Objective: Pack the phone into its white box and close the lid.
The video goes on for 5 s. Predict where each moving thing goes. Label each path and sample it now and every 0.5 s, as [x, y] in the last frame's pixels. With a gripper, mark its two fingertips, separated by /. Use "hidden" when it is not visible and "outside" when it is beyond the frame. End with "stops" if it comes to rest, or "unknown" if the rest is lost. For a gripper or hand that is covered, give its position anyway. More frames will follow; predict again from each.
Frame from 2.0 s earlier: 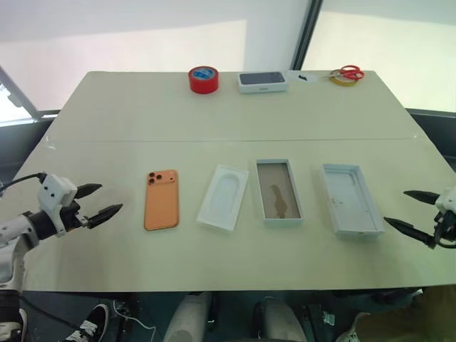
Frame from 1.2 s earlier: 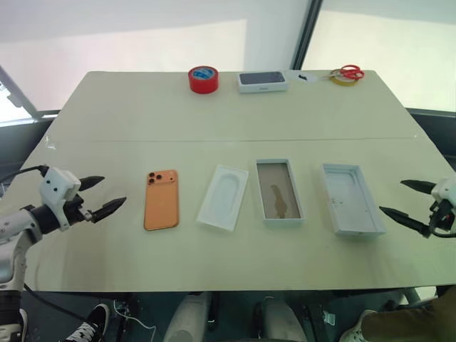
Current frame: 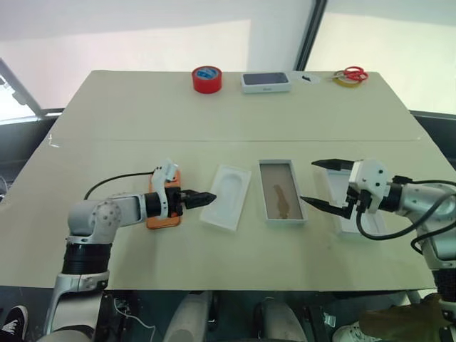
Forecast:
white insert tray: [226, 198] [227, 197] [225, 193] [217, 175] [220, 165] [227, 165] [235, 174] [240, 179] [238, 178] [232, 180] [232, 180]
white box base with brown interior: [279, 192] [279, 192] [279, 192] [272, 190] [254, 184] [241, 181] [241, 181] [241, 181] [238, 181] [232, 182] [232, 182]
white box lid with orange phone picture: [351, 200] [351, 200] [351, 200] [351, 200] [351, 200] [351, 200] [351, 200] [351, 200] [347, 199] [341, 198] [341, 198]
left gripper: [217, 197]/[212, 199] [217, 196]/[213, 199] [213, 191]/[210, 193] [205, 176]/[203, 178] [208, 166]/[206, 168] [214, 167]/[213, 169] [225, 172]/[223, 175] [224, 171]/[222, 175] [175, 180]/[183, 186] [160, 180]/[170, 185] [126, 186]/[123, 190]
right gripper: [311, 163]/[300, 197] [310, 166]/[300, 200] [296, 191]/[292, 225] [269, 210]/[270, 230] [248, 203]/[246, 215] [245, 186]/[240, 209] [267, 173]/[259, 199] [260, 160]/[254, 175] [233, 178]/[232, 179] [224, 178]/[223, 180] [193, 165]/[192, 167]

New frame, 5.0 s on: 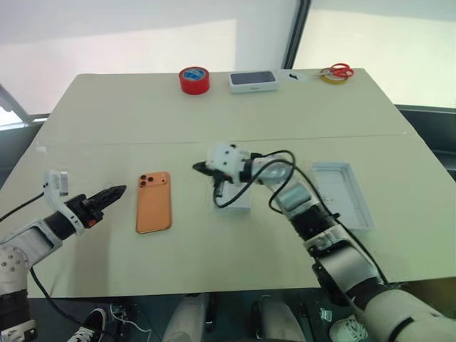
orange phone: [154, 202] [154, 202] [162, 199] [160, 197] [159, 195] [162, 191] [168, 188] [176, 180] [190, 169] [201, 177] [213, 187]
white insert tray: [232, 180] [232, 180] [232, 180] [232, 180] [232, 180] [232, 180] [232, 180] [225, 184] [217, 186] [220, 186] [223, 186]
white box base with brown interior: [232, 182] [232, 182] [232, 182] [232, 182] [232, 182] [232, 182] [232, 182] [225, 186] [217, 189] [220, 189] [223, 188]
left gripper: [126, 186]/[123, 190] [142, 203]/[138, 209] [155, 197]/[148, 204] [160, 199]/[153, 204] [164, 198]/[158, 203] [168, 195]/[163, 199] [174, 191]/[170, 196] [181, 183]/[177, 188] [195, 171]/[191, 176] [205, 175]/[201, 181] [213, 180]/[208, 185]
right gripper: [193, 165]/[192, 167] [176, 197]/[176, 200] [177, 197]/[177, 199] [178, 193]/[178, 196] [180, 188]/[180, 191] [198, 189]/[198, 196] [223, 199]/[224, 214] [224, 208]/[223, 216] [216, 205]/[216, 220] [236, 183]/[234, 216] [247, 175]/[244, 203]

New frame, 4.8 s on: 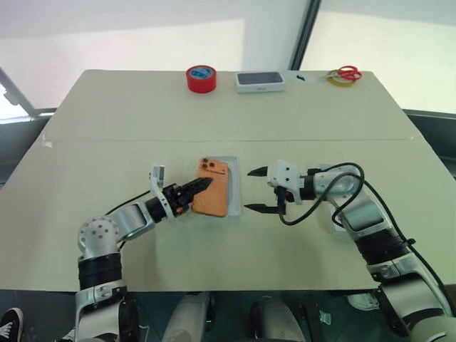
orange phone: [211, 187] [217, 187] [224, 187] [239, 188] [281, 200] [282, 200] [282, 200] [282, 200] [277, 199] [274, 197] [274, 197]
white box base with brown interior: [222, 188] [224, 188] [226, 189] [239, 190] [281, 203] [281, 203] [281, 203] [281, 203] [277, 201] stops
white box lid with orange phone picture: [348, 200] [349, 201] [350, 201] [358, 204] [361, 204] [363, 203] [363, 203] [363, 203] [354, 199] [343, 192] [279, 169]
left gripper: [213, 179]/[207, 185] [212, 181]/[208, 186] [211, 182]/[208, 186] [221, 185]/[219, 187] [261, 195]/[259, 197] [244, 191]/[243, 192] [214, 165]/[222, 187] [195, 171]/[199, 204] [196, 175]/[199, 211] [199, 175]/[203, 211] [205, 175]/[207, 190]
right gripper: [247, 174]/[244, 206] [247, 177]/[245, 200] [247, 179]/[247, 193] [259, 182]/[259, 189] [301, 197]/[301, 203] [323, 198]/[322, 204] [341, 185]/[324, 201] [339, 183]/[322, 212] [333, 194]/[324, 209] [327, 197]/[325, 199] [270, 177]/[267, 178]

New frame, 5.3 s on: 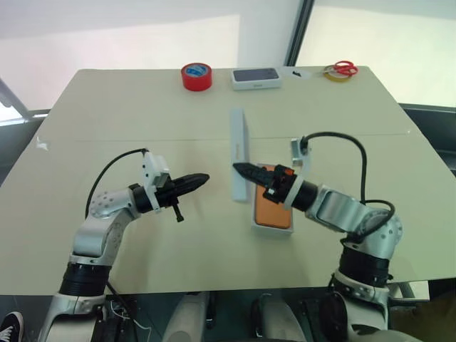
white box lid with orange phone picture: [240, 155] [237, 186] [248, 186] [271, 193] [272, 199] [278, 198] [283, 196] stops
left gripper: [209, 175]/[209, 177] [222, 188]/[222, 190] [239, 193]/[239, 195] [257, 185]/[257, 186] [237, 197]/[237, 198] [247, 199]/[247, 200] [259, 191]/[259, 192] [260, 184]/[260, 186] [260, 179]/[260, 180] [260, 176]/[260, 177] [259, 179]/[259, 181]
right gripper: [235, 165]/[232, 165] [232, 190]/[229, 191] [245, 186]/[242, 187] [282, 185]/[279, 186] [301, 177]/[299, 179] [301, 181]/[299, 182] [303, 181]/[302, 183] [304, 181]/[303, 183] [304, 180]/[303, 182] [305, 182]/[304, 184] [300, 181]/[299, 183]

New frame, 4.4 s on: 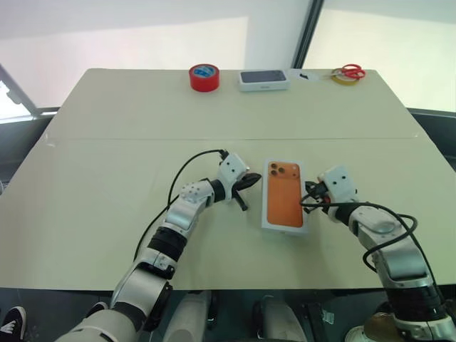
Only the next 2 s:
left gripper: [261, 175]/[261, 177] [259, 179]/[259, 180] [257, 182]/[257, 183] [260, 189]/[260, 190] [221, 167]/[235, 185]
right gripper: [306, 182]/[305, 184] [301, 181]/[300, 183] [296, 181]/[295, 183] [289, 190]/[288, 192] [301, 176]/[287, 196]

